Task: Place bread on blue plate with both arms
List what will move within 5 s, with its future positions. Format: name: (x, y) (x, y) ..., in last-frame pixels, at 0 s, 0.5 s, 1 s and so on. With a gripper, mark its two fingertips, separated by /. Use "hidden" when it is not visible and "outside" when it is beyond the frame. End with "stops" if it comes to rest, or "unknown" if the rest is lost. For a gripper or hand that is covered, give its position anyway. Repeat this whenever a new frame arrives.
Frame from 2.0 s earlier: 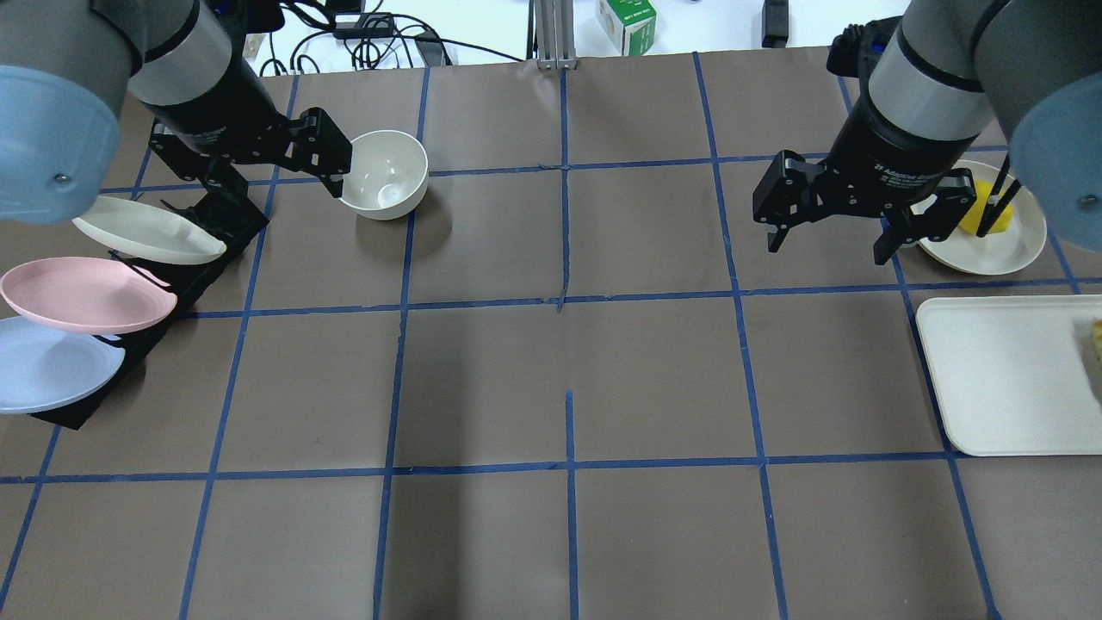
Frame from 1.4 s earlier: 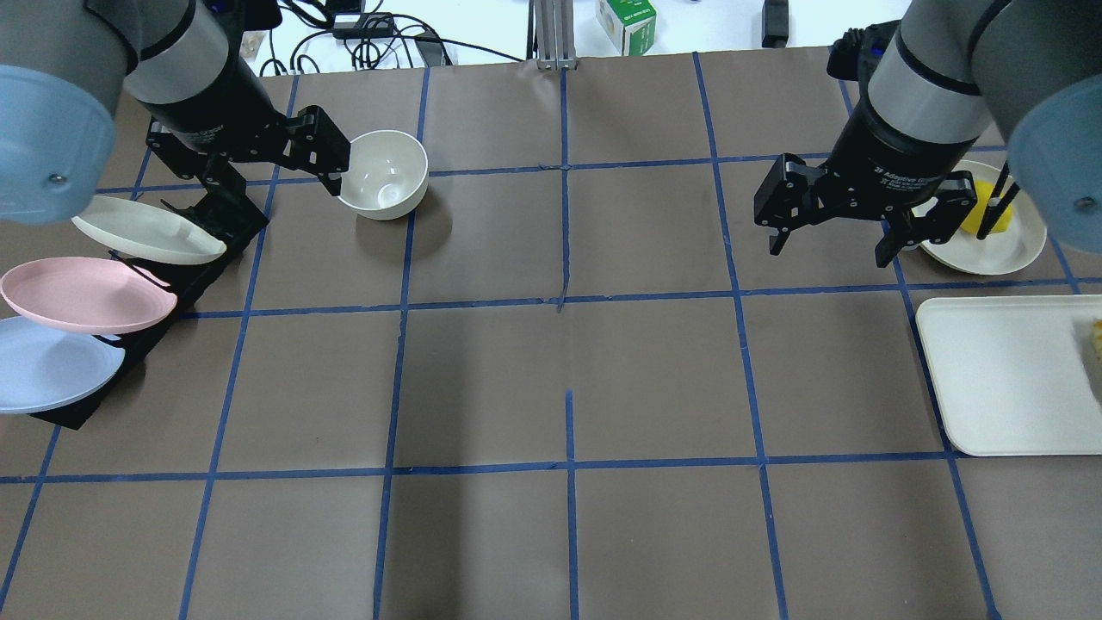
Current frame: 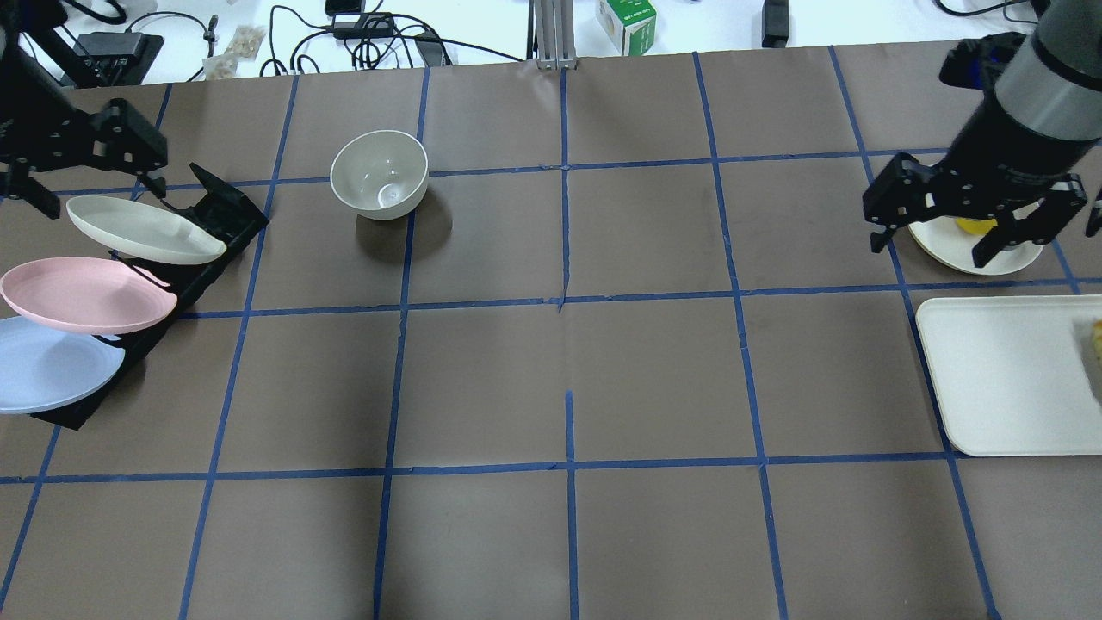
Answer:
striped yellow bread: (1099, 343) (1099, 343) (1099, 343) (1099, 343) (1099, 343) (1099, 343) (1099, 343) hidden hidden hidden (914, 262)
robot's left gripper: (60, 216)/(157, 197) outside outside outside outside outside outside outside outside outside outside
robot's right gripper: (880, 247)/(975, 261) (1034, 278)/outside outside outside outside (1099, 355)/outside outside outside outside (1037, 269)/(1048, 271) (898, 247)/(909, 249)

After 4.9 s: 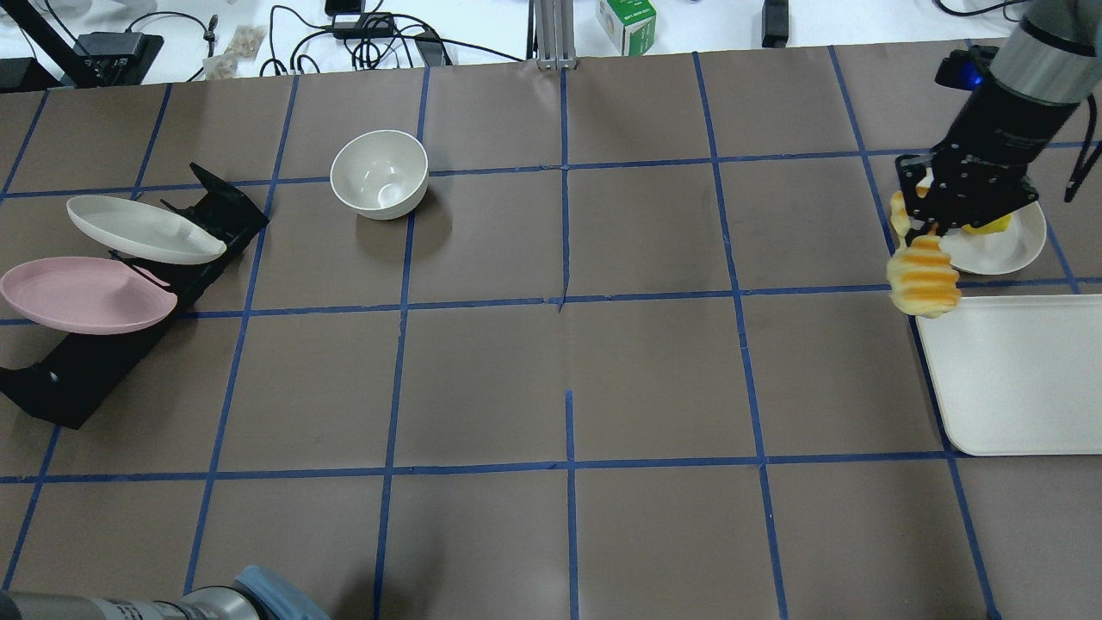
blue plate: hidden (28, 263) (208, 170) (383, 167) (504, 204) (563, 252) (575, 275) stops
striped yellow bread: (921, 262) (851, 268) (809, 272) (792, 277) (790, 279) (778, 284) (746, 272) (694, 267) (634, 266) (588, 275) (573, 284)
robot's left gripper: outside outside (133, 216)/(133, 216) (338, 221)/(338, 221) (475, 256)/(475, 256) (524, 305)/(524, 305) (537, 326)/(537, 326) (512, 319)/(530, 291) (436, 247)/(481, 195) (355, 188)/(429, 153) (296, 155)/(382, 153)
robot's right gripper: (912, 248)/(923, 250) (837, 249)/(848, 251) (799, 254)/(810, 255) (783, 259)/(793, 261) (782, 262)/(792, 264) (770, 266)/(781, 268) (740, 254)/(750, 255) (690, 243)/(699, 244) (628, 244)/(637, 245) (577, 259)/(585, 260) (565, 275)/(573, 276)

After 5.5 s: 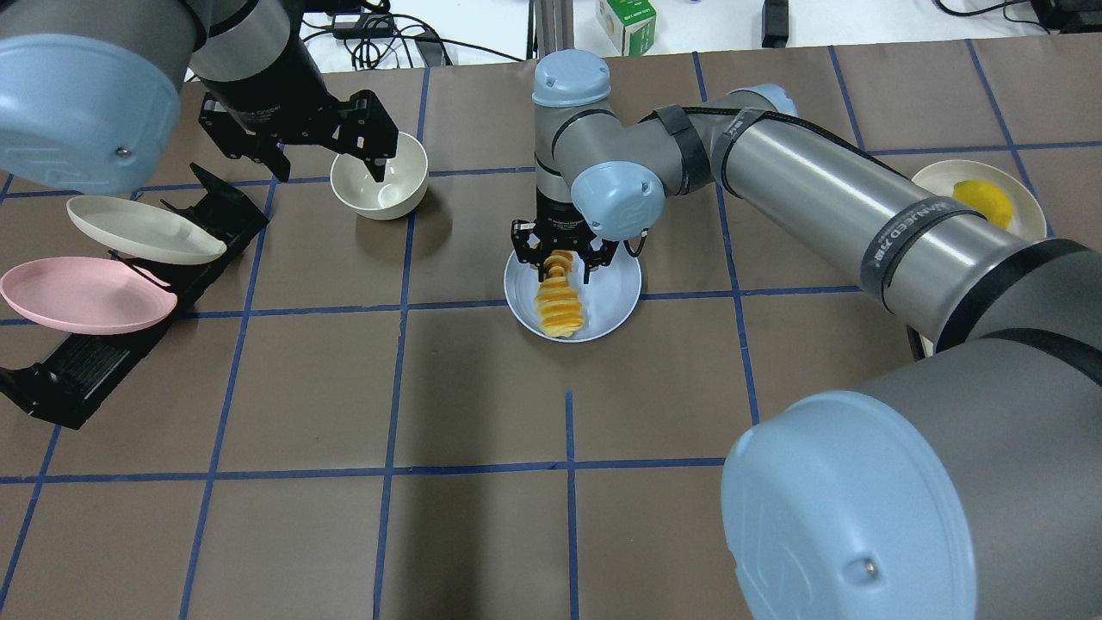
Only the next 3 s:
robot's right gripper: (547, 281)/(583, 282) (545, 263)/(605, 264) (599, 206)/(665, 210) (700, 161)/(777, 169) (757, 184)/(849, 193) (763, 204)/(859, 210) (763, 206)/(858, 212)

